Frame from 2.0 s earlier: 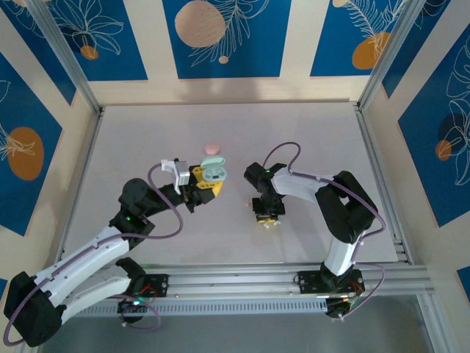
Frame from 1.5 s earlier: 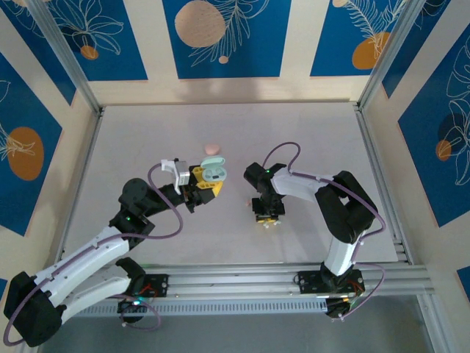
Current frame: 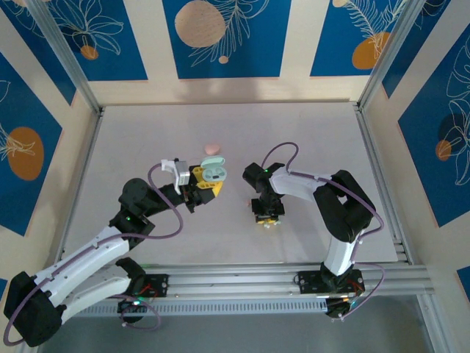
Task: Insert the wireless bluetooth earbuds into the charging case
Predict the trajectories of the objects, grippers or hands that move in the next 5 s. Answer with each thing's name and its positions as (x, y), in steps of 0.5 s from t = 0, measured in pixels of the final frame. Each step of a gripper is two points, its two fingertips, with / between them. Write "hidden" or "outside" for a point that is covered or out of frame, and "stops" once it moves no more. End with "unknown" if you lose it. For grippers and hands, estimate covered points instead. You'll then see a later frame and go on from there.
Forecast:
mint green earbud: (267, 225) (267, 225) (261, 219) (249, 200) (242, 182) (233, 174) (216, 177) (212, 178) stops
robot's right gripper: (262, 222)/(268, 221) (262, 222)/(268, 222) (262, 218)/(266, 218) (243, 192)/(245, 194) (243, 179)/(244, 181) (230, 165)/(231, 166) (213, 171)/(215, 172) (209, 172)/(211, 172) (208, 174)/(212, 174) (208, 174)/(213, 174) (214, 173)/(221, 173)

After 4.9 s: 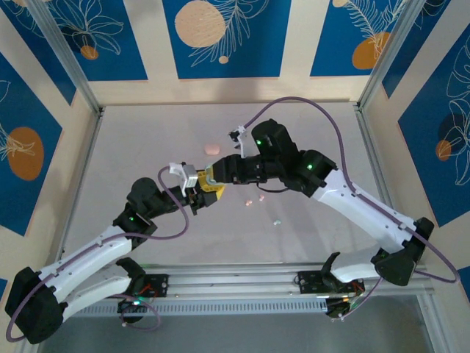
mint green earbud: (277, 222) (277, 222) (277, 222) (277, 222) (277, 222) (276, 222) (276, 222) (275, 221) (275, 221) (275, 221) (266, 215)
robot's right gripper: (210, 173)/(217, 174) (245, 170)/(254, 170) (283, 209)/(292, 215) (269, 218)/(281, 225) (267, 215)/(279, 220) (267, 213)/(278, 216) (267, 214)/(276, 214) (267, 216)/(276, 216) (268, 218)/(277, 218) stops

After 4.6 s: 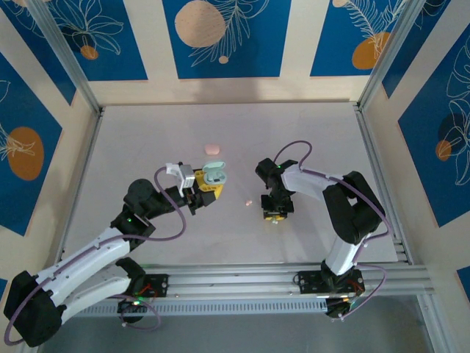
mint green earbud: (275, 221) (263, 213) (251, 205) (239, 196) (238, 187) (231, 180) (225, 177) (223, 178) (223, 179) (223, 181) (225, 183)
robot's right gripper: (270, 218)/(277, 218) (271, 218)/(277, 218) (266, 212)/(270, 213) (237, 190)/(240, 192) (236, 180)/(237, 182) (228, 173)/(230, 174) (221, 172)/(223, 173) (221, 173)/(224, 174) (222, 173)/(227, 174) (229, 172)/(236, 173) (224, 162)/(234, 167)

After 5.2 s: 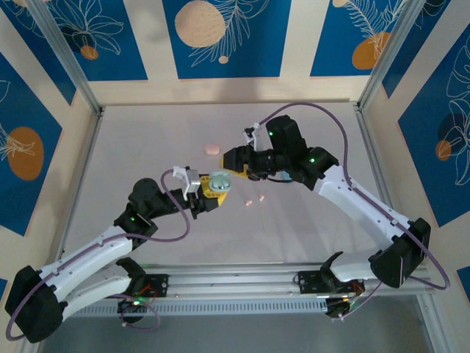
mint green charging case: (220, 182) (220, 182) (219, 181) (218, 182) (233, 176) (257, 180) (267, 179) (258, 169) (261, 171) (265, 173) (266, 174)
robot's left gripper: (223, 183)/(226, 192) (223, 182)/(226, 191) (222, 179)/(225, 188) (222, 178)/(225, 188) (218, 174)/(226, 190) (214, 169)/(224, 186) (212, 171)/(223, 187) (209, 172)/(221, 189) (209, 172)/(221, 189) (209, 169)/(222, 185) (203, 167)/(219, 182)
robot's right gripper: (220, 165)/(230, 170) (222, 177)/(230, 182) (217, 180)/(221, 184) (219, 180)/(221, 183) (232, 174)/(234, 177) (270, 179)/(273, 184) (267, 171)/(270, 175) (256, 166)/(260, 170) (259, 168)/(266, 174) (266, 168)/(275, 174) (239, 151)/(251, 153)

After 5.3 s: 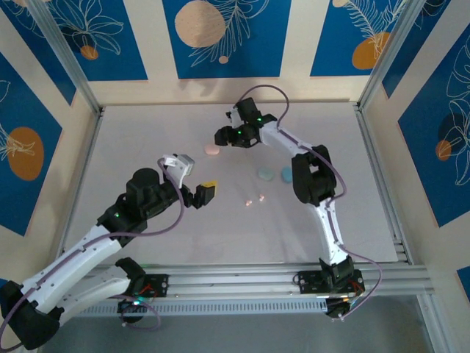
pink charging case: (212, 149) (212, 149) (209, 154) hidden hidden hidden (224, 180) (229, 180) (230, 179) (229, 175) (230, 172)
robot's left gripper: (193, 164)/(215, 181) (181, 166)/(205, 177) (180, 167)/(204, 176) (179, 166)/(203, 174) (177, 166)/(201, 175) (171, 164)/(195, 170) (188, 163)/(205, 168) (216, 170)/(227, 176) (225, 174)/(229, 177) (224, 169)/(228, 169) (224, 167)/(227, 167)
robot's right gripper: (217, 142)/(229, 143) (206, 142)/(219, 143) (202, 152)/(213, 152) (199, 160)/(211, 152) (203, 158)/(210, 153) (209, 177)/(216, 172) (220, 188)/(226, 179) (223, 188)/(229, 178) (223, 186)/(229, 176) (222, 186)/(233, 171) (227, 181)/(237, 166)

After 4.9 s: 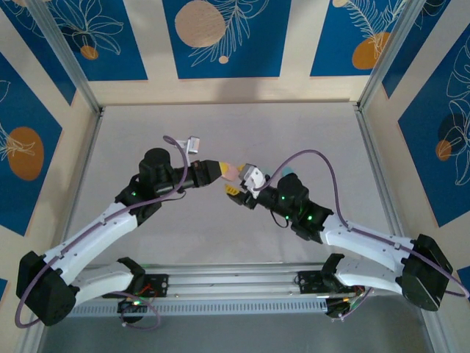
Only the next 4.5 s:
pink charging case: (230, 172) (229, 170) (229, 170) (230, 170) (230, 170) (225, 179) (223, 184) stops
robot's left gripper: (224, 168)/(227, 167) (224, 167)/(227, 166) (224, 165)/(227, 165) (225, 165)/(227, 165) (225, 165)/(227, 165) (221, 169)/(226, 178) (221, 178)/(224, 192) (222, 182)/(224, 200) stops
robot's right gripper: (227, 184)/(236, 170) (228, 180)/(236, 167) (229, 178)/(236, 167) (228, 179)/(236, 166) (229, 178)/(234, 167) (226, 187)/(229, 178) (227, 193)/(226, 185) stops

